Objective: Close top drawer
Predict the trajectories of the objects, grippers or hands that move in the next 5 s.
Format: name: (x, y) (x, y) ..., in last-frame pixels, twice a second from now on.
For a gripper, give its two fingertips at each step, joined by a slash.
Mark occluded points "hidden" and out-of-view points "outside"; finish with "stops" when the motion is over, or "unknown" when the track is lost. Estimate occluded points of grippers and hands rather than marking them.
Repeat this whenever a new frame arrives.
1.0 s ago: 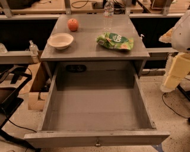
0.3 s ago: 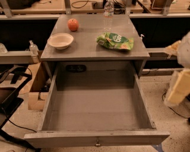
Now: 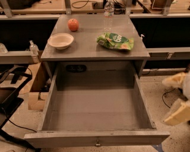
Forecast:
gray top drawer: (97, 104) (97, 104) (97, 104) (97, 104) (97, 104) (97, 104) (97, 104) (97, 102) (97, 98) (97, 94) (96, 92)
white gripper with yellow fingers: (163, 82)/(163, 121) (162, 113)/(162, 126) (160, 133)/(160, 137) (158, 138)/(158, 140) (154, 151)/(155, 151) (147, 149)/(147, 150) (139, 147)/(139, 149) (133, 143)/(133, 146) (131, 138)/(131, 141) (127, 131)/(128, 134) (124, 125)/(124, 127)

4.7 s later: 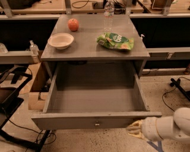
gray top drawer: (96, 93) (96, 91) (96, 88) (96, 86) (96, 83) (96, 80) (96, 78) (96, 74) (95, 71) (95, 68) (95, 68)
white gripper with yellow fingers: (126, 129)/(127, 132) (122, 123)/(123, 125) (118, 117)/(119, 119) (114, 112)/(115, 115) (110, 111)/(111, 113) (109, 108)/(110, 110) (108, 103)/(108, 105) (107, 94)/(108, 97) (108, 89)/(109, 91) (109, 84)/(110, 87) (111, 80)/(112, 82)

